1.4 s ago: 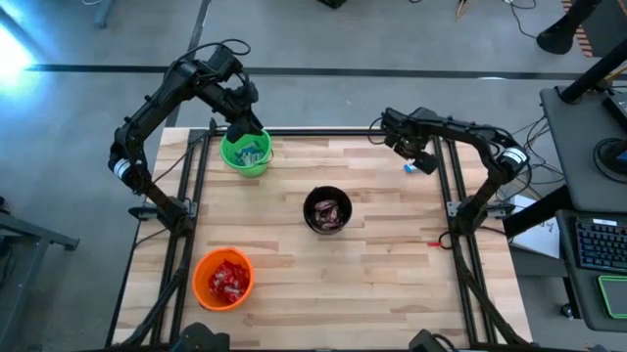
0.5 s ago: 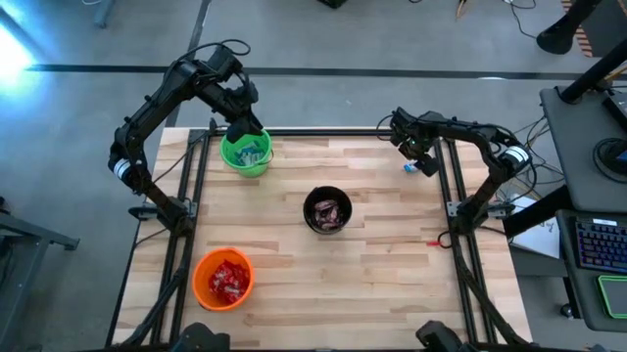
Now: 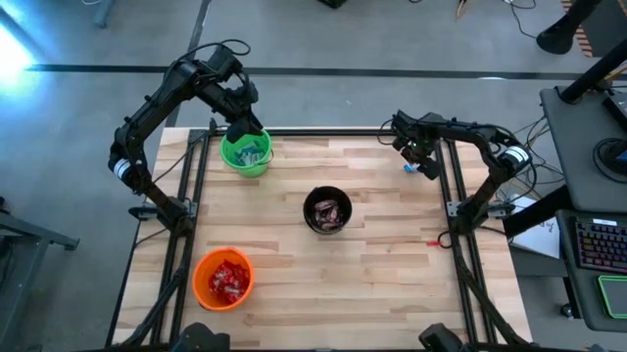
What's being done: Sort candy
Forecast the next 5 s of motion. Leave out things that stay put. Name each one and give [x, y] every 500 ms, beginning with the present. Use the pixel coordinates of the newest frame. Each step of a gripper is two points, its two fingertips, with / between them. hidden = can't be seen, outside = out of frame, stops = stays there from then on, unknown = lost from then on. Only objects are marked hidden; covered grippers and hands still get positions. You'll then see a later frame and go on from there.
blue and white wrapped candy: [412, 167] [410, 163] [409, 159] [407, 154] [386, 150] [366, 146] [344, 145] [323, 147] [318, 146] [317, 147] [314, 152]
robot's left gripper: [262, 130]/[262, 135] [262, 129]/[263, 134] [263, 129]/[263, 134] [263, 126]/[263, 132] [266, 128]/[266, 133] [282, 140]/[279, 144] [298, 136]/[294, 139] [307, 135]/[305, 138] [310, 142]/[308, 145] [314, 144]/[312, 147] [316, 148]/[315, 149]
robot's right gripper: [411, 163]/[418, 169] [411, 165]/[417, 170] [413, 167]/[413, 167] [405, 153]/[405, 153] [390, 141]/[390, 141] [360, 148]/[360, 149] [339, 151]/[339, 151] [321, 156]/[321, 156] [317, 154]/[317, 153] [313, 156]/[313, 156] [312, 158]/[312, 158]

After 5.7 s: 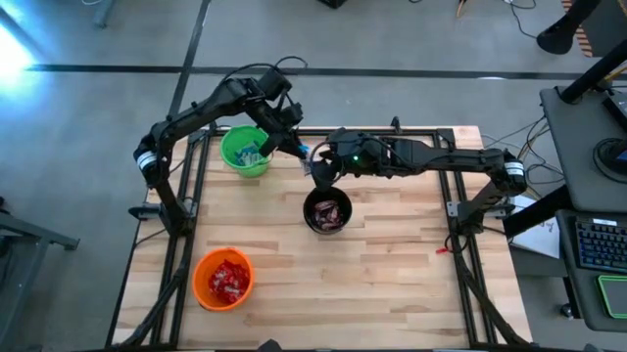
blue and white wrapped candy: [306, 160] [279, 148] [252, 132] [248, 138] [250, 151] stops
robot's left gripper: [306, 157]/[306, 157] [282, 145]/[282, 145] [254, 126]/[254, 126] [246, 126]/[247, 127] [241, 130]/[244, 134] [265, 129]/[266, 132] [282, 118]/[282, 124] [279, 117]/[278, 123] [266, 123]/[263, 130] stops
robot's right gripper: [310, 162]/[318, 154] [337, 168]/[347, 159] [348, 165]/[359, 156] [348, 164]/[358, 156] [348, 161]/[360, 153] [342, 158]/[354, 151] [338, 154]/[350, 147] [330, 154]/[342, 146] [337, 172]/[349, 163] [349, 154]/[361, 144] [350, 142]/[362, 133]

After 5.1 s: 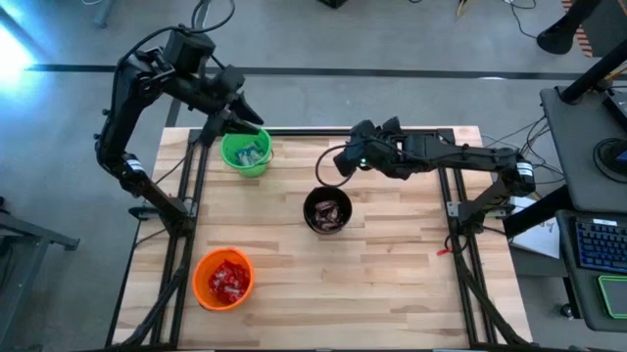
robot's left gripper: [262, 125]/[260, 133] [252, 137]/[247, 146] [246, 150]/[241, 158] [234, 172]/[229, 181] [235, 176]/[231, 184] [233, 169]/[231, 177] [238, 157]/[237, 165] [239, 156]/[238, 163] [239, 156]/[238, 164] [242, 175]/[242, 182] [255, 184]/[255, 190]
robot's right gripper: [347, 142]/[360, 133] [339, 152]/[352, 144] [334, 169]/[346, 160] [344, 179]/[357, 171] [363, 184]/[376, 177] [382, 189]/[389, 183] [385, 215]/[385, 205] [393, 223]/[391, 213] [397, 226]/[394, 216] stops

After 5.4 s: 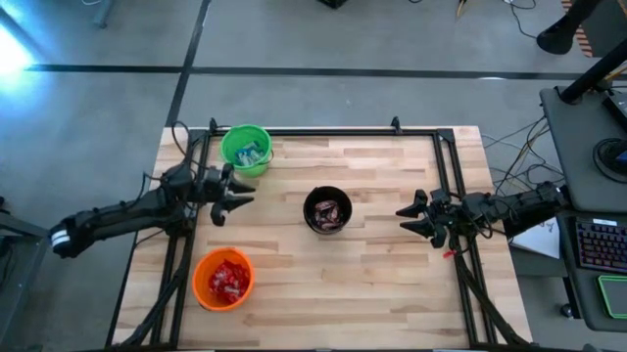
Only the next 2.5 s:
robot's left gripper: [256, 190]/[255, 197] [253, 198]/[251, 205] [244, 202]/[241, 211] [246, 204]/[243, 212] [250, 200]/[248, 208] [250, 200]/[248, 207]

